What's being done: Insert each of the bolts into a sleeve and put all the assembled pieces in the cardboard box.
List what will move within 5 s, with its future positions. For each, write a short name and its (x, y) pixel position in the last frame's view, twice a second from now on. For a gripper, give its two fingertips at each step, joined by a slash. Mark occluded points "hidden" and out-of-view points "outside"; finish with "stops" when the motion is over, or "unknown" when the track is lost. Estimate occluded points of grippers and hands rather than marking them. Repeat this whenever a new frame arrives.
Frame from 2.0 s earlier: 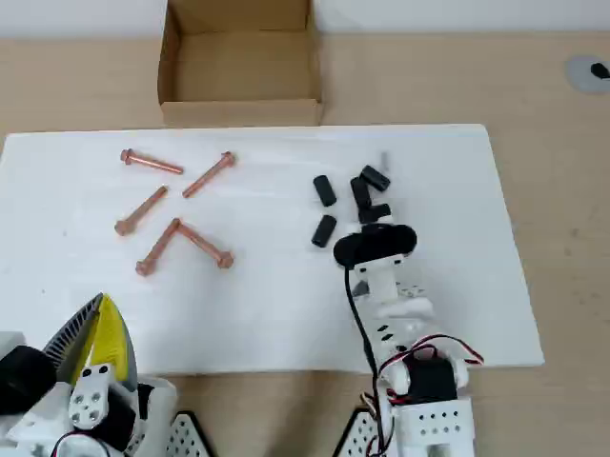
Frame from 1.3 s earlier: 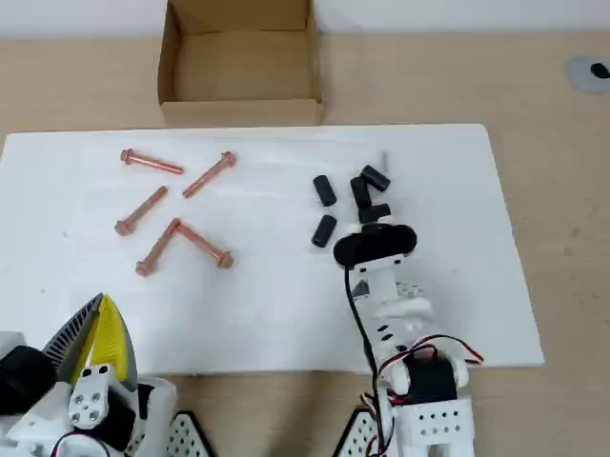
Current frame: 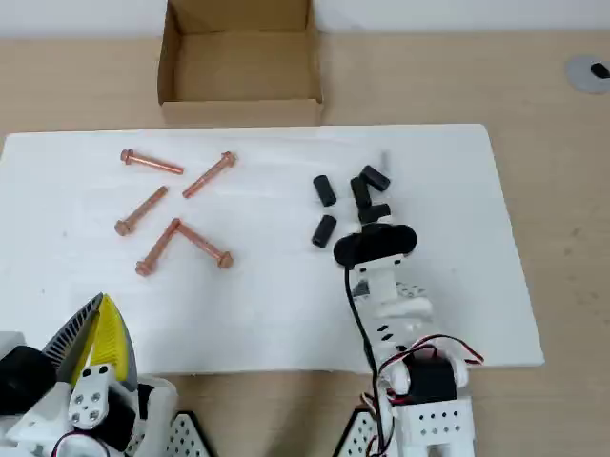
copper bolt: (152, 161) (152, 161) (152, 161) (152, 161) (152, 161) (152, 161) (152, 161) (154, 157) (167, 139) (171, 135) (171, 135)
left gripper: (101, 293)/(107, 295) (101, 293)/(107, 295) (101, 293)/(107, 295) (101, 293)/(107, 295) (118, 256)/(130, 257) (129, 191)/(158, 186) (116, 177)/(137, 155) (131, 175)/(146, 144) (145, 156)/(159, 127) (160, 159)/(175, 130) (160, 155)/(175, 131)
right gripper: (367, 255)/(375, 254) (367, 255)/(375, 254) (368, 255)/(375, 254) (368, 255)/(376, 254) (381, 250)/(390, 249) (397, 225)/(410, 223) (376, 192)/(399, 184) (347, 198)/(374, 183) (346, 200)/(374, 183) (348, 209)/(377, 188) (350, 220)/(382, 195)

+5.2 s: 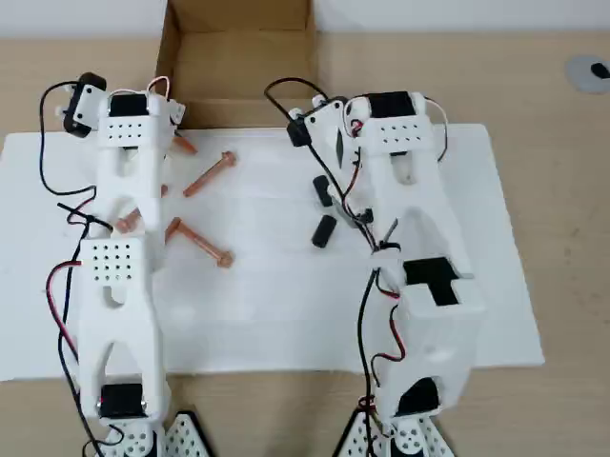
copper bolt: (171, 135) (167, 129) (162, 133) (159, 159) (156, 190) (153, 220) (148, 228) (146, 228) (139, 227) (117, 212) (104, 201)
left gripper: (160, 154)/(174, 131) (159, 136)/(168, 124) (156, 136)/(164, 127) (153, 160)/(162, 154) (151, 192)/(161, 189) (149, 221)/(159, 220) (143, 231)/(153, 230) (141, 232)/(152, 231) (134, 230)/(145, 229) (111, 211)/(123, 209) (95, 197)/(106, 194)
right gripper: (351, 224)/(383, 197) (351, 226)/(383, 198) (351, 226)/(383, 198) (342, 219)/(375, 194) (331, 210)/(364, 188) (318, 203)/(352, 182) (305, 200)/(341, 180) (312, 196)/(342, 181) (324, 179)/(344, 171) (327, 138)/(347, 131) (293, 164)/(315, 152)

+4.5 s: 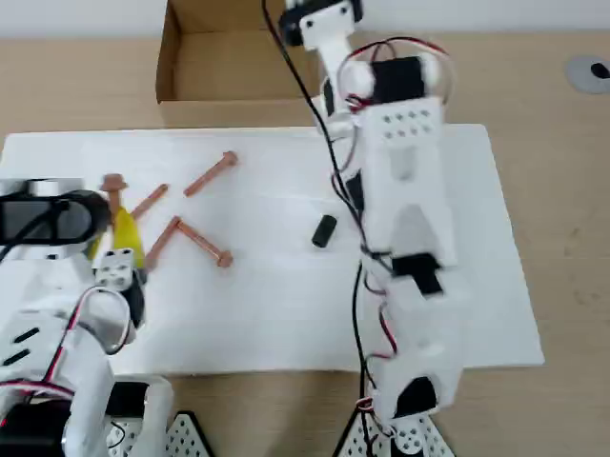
copper bolt: (115, 211) (103, 201) (90, 190) (125, 179) (186, 166) (191, 166) (187, 172) (189, 176) (189, 180) (186, 184) (185, 183)
black sleeve: hidden hidden hidden (235, 207) (229, 207) (220, 216) (212, 221) stops
left gripper: (110, 209)/(121, 208) (94, 197)/(105, 193) (78, 184)/(89, 179) (112, 168)/(123, 166) (173, 154)/(186, 154) (177, 156)/(191, 157) (174, 163)/(189, 164) (177, 167)/(192, 169) (176, 172)/(191, 174) (172, 178)/(188, 180) (170, 178)/(185, 181)
right gripper: (327, 135)/(347, 129) (291, 166)/(312, 154) (255, 196)/(278, 179) (224, 217)/(248, 197) (216, 216)/(241, 198) (208, 226)/(232, 208) (201, 231)/(223, 211) stops

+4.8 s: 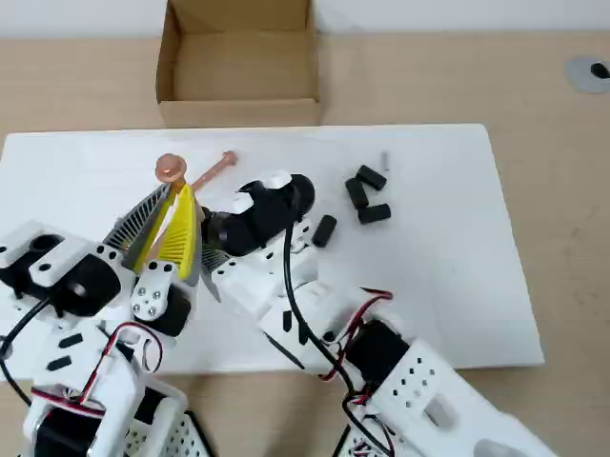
copper bolt: (186, 188) (182, 176) (179, 165) (184, 192) (186, 208) (186, 208) (186, 208) (188, 207) (191, 203) (193, 198) (183, 180)
black sleeve: (209, 222) (205, 218) (201, 215) (196, 213) (196, 213) (270, 162) stops
copper bolt: (158, 246) hidden hidden hidden hidden (158, 246) (156, 247) hidden hidden hidden (145, 245)
left gripper: (171, 183)/(187, 185) (168, 172)/(183, 174) (165, 160)/(179, 164) (152, 149)/(158, 150) (147, 148)/(152, 149) (155, 183)/(177, 181) (168, 188)/(199, 196) (177, 188)/(212, 200) (183, 180)/(217, 190) (190, 174)/(217, 182) (186, 157)/(205, 163)
right gripper: (198, 231)/(219, 211) (195, 230)/(216, 208) (191, 228)/(212, 205) (185, 225)/(208, 203) (185, 225)/(208, 203) (255, 170)/(282, 161) stops

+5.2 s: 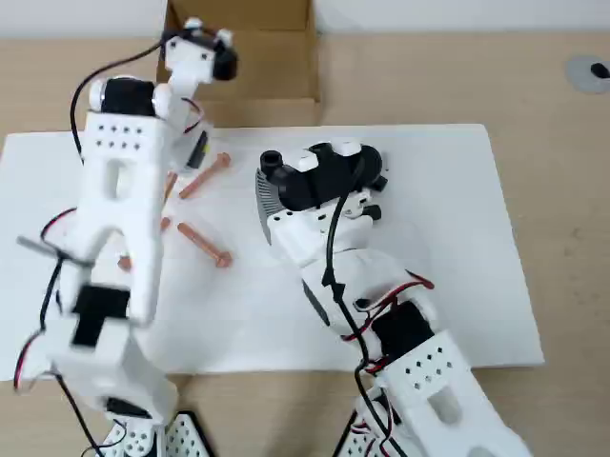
copper bolt: (176, 169) (177, 162) (178, 155) (182, 150) (197, 154) (203, 155) (200, 160) (199, 161) (200, 168) (200, 183) hidden
black sleeve: (272, 164) (255, 173) (238, 182) (225, 191) (225, 197) (221, 204) (220, 203) (220, 203) (219, 205) (217, 207) hidden
left gripper: (182, 146)/(197, 151) (176, 140)/(192, 141) (169, 134)/(186, 130) (167, 130)/(185, 123) (183, 130)/(201, 125) (190, 128)/(209, 124) (189, 134)/(207, 131) (187, 134)/(205, 131) (188, 143)/(207, 139) (186, 162)/(206, 159) (173, 172)/(216, 171)
right gripper: (258, 171)/(284, 163) (242, 180)/(267, 169) (225, 189)/(250, 174) (212, 197)/(237, 180) (211, 204)/(236, 186) (210, 212)/(231, 192) stops

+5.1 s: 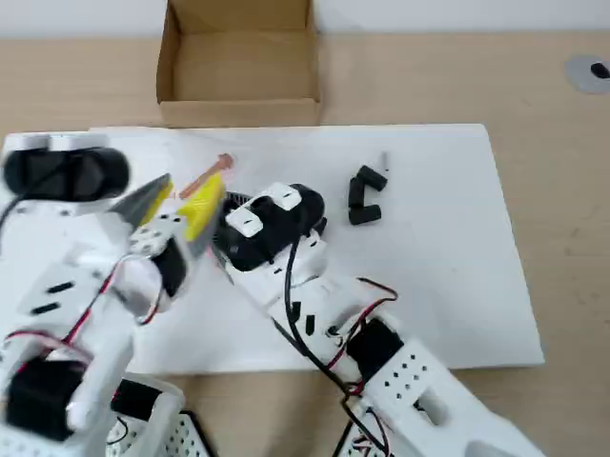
copper bolt: (207, 176) (207, 176) (207, 176) (207, 176) (207, 176) (207, 176) (207, 176) (208, 175) (219, 177) hidden hidden
left gripper: (170, 174)/(218, 173) (107, 186)/(158, 180) (97, 225)/(150, 217) (88, 264)/(141, 253) (119, 224)/(170, 219) (168, 170)/(212, 176) (189, 153)/(228, 169) (197, 156)/(231, 175) (219, 164)/(238, 175) (197, 134)/(211, 142) (200, 110)/(214, 116)
right gripper: (208, 212)/(230, 193) (234, 88)/(255, 78) (257, 84)/(279, 78) (281, 80)/(302, 77) (281, 71)/(307, 68) (304, 48)/(328, 45) (402, 3)/(427, 2) (481, 0)/(513, 0) (494, 0)/(525, 0) (494, 0)/(525, 0) (438, 74)/(468, 73)

